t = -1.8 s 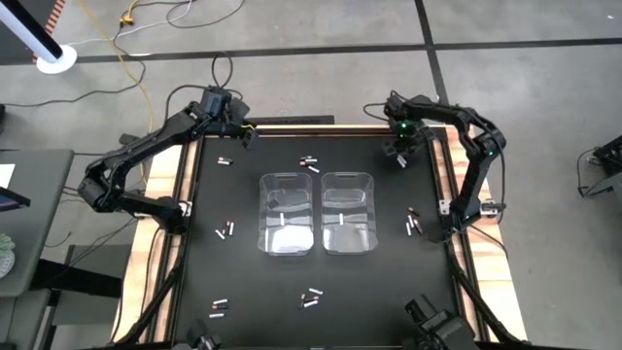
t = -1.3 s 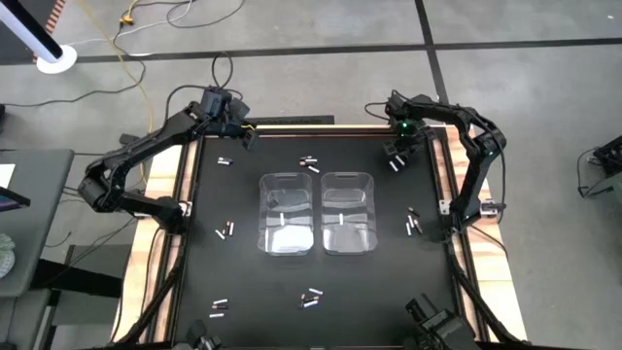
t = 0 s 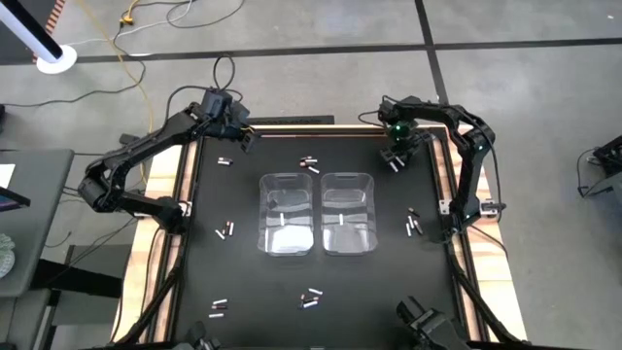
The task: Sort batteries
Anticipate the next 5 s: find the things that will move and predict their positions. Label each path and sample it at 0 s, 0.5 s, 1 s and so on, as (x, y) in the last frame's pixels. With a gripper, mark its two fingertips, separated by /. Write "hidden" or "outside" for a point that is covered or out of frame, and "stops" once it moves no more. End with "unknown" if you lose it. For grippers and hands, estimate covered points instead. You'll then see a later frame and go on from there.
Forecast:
black and copper battery: (392, 160) (391, 160) (384, 161) (382, 158) (381, 154) (354, 200) (345, 212) (342, 214) (342, 216) stops
robot's right gripper: (402, 164)/(407, 162) (404, 164)/(406, 163) (400, 165)/(401, 164) (393, 152)/(394, 151) (387, 148)/(389, 147) (366, 188)/(367, 186) (351, 207)/(352, 205) (350, 209)/(350, 207) (345, 210)/(345, 207) (346, 215)/(346, 213) (345, 217)/(345, 215)

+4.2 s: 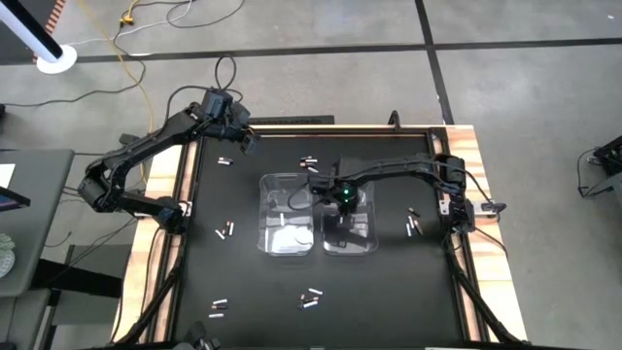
robot's right gripper: (348, 213)/(348, 211) (345, 216)/(345, 214) (344, 219)/(345, 215) (346, 218)/(346, 213) (355, 172)/(357, 168) (399, 155)/(402, 153) (401, 149)/(406, 147) (390, 159)/(399, 153) (387, 162)/(394, 157) (393, 172)/(400, 167) (395, 174)/(399, 172)

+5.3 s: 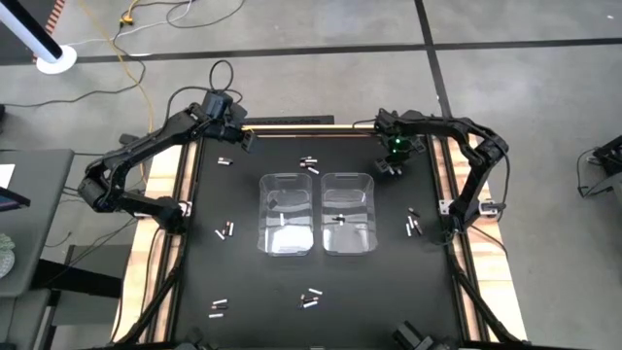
silver battery: (398, 169) (398, 168) (375, 176) (352, 183) (323, 193) (292, 209) (290, 215) stops
robot's left gripper: (254, 134)/(260, 138) (254, 135)/(260, 139) (251, 136)/(258, 140) (247, 140)/(253, 145) (226, 137)/(232, 144) (213, 148)/(219, 155) (208, 152)/(214, 160) stops
robot's right gripper: (396, 175)/(398, 174) (396, 169)/(397, 169) (398, 153)/(399, 153) (368, 158)/(368, 158) (307, 174)/(308, 173) (281, 199)/(282, 198) (287, 217)/(287, 217) (290, 220)/(290, 219) (293, 222)/(294, 220) (293, 223)/(294, 218) (289, 206)/(290, 200)

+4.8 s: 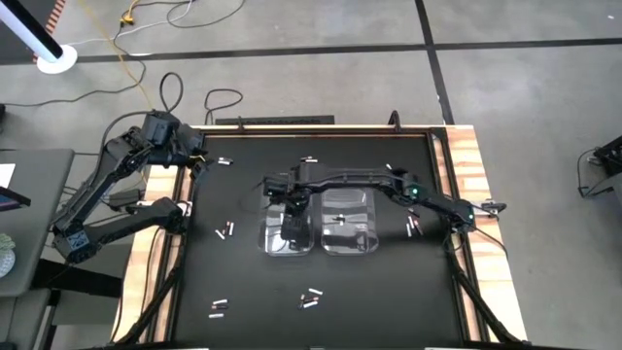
silver battery: (294, 216) (295, 211) (295, 204) (296, 197) (296, 192) stops
silver battery: (390, 168) (390, 168) hidden (390, 168) (390, 168) (387, 172) (384, 175) (381, 174) (358, 182) (336, 189) (299, 197)
robot's left gripper: (208, 153)/(213, 161) (208, 153)/(214, 160) (208, 151)/(215, 158) (221, 136)/(228, 141) (228, 140)/(235, 144) (231, 134)/(238, 139) (231, 134)/(238, 139) (231, 135)/(238, 139) (231, 135)/(237, 140) (222, 135)/(227, 143) (211, 150)/(216, 158)
robot's right gripper: (291, 215)/(293, 209) (302, 180)/(304, 174) (350, 166)/(353, 162) (392, 167)/(397, 164) (389, 164)/(396, 160) (386, 175)/(395, 168) (388, 170)/(388, 169) (393, 166)/(394, 165) (391, 149)/(391, 149) (334, 158)/(334, 157) (285, 172)/(285, 171)

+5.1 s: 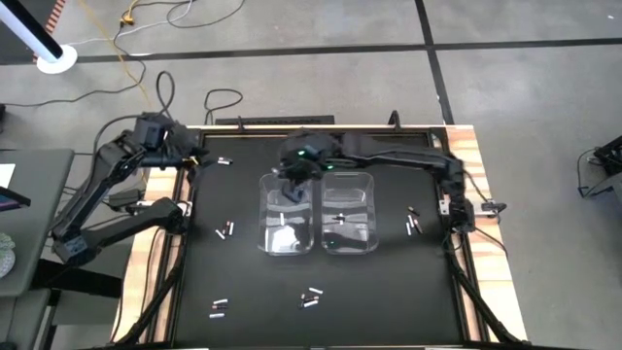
silver battery: (290, 198) (280, 213) (289, 218) stops
robot's left gripper: (209, 152)/(214, 161) (206, 154)/(211, 162) (208, 158)/(212, 167) (211, 165)/(214, 174) (210, 167)/(213, 176) (212, 164)/(215, 173) (227, 148)/(231, 156) (236, 141)/(241, 149) stops
robot's right gripper: (279, 175)/(279, 175) (274, 208)/(275, 207) (287, 214)/(288, 213) (290, 216)/(291, 213) (289, 215)/(291, 209) (292, 172)/(295, 165) (327, 126)/(330, 121) (357, 120)/(360, 116) (362, 126)/(364, 122) stops

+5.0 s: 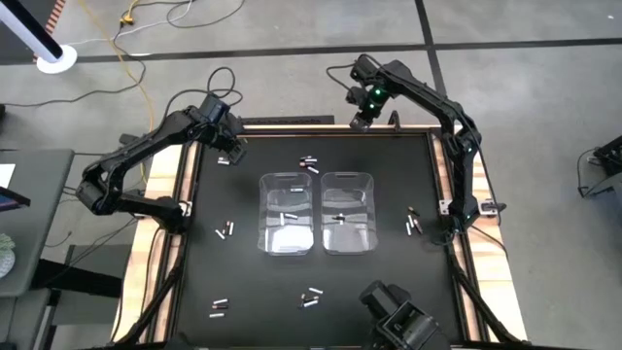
robot's left gripper: (237, 144)/(243, 150) (237, 144)/(243, 150) (237, 144)/(243, 150) (238, 142)/(245, 147) (238, 142)/(245, 147) (237, 143)/(243, 149) (231, 146)/(236, 154) (228, 149)/(231, 157) (222, 153)/(224, 160) stops
robot's right gripper: (357, 127)/(360, 123) (357, 127)/(360, 123) (357, 127)/(360, 123) (363, 137)/(367, 134) (363, 144)/(366, 140) (379, 154)/(383, 151) stops

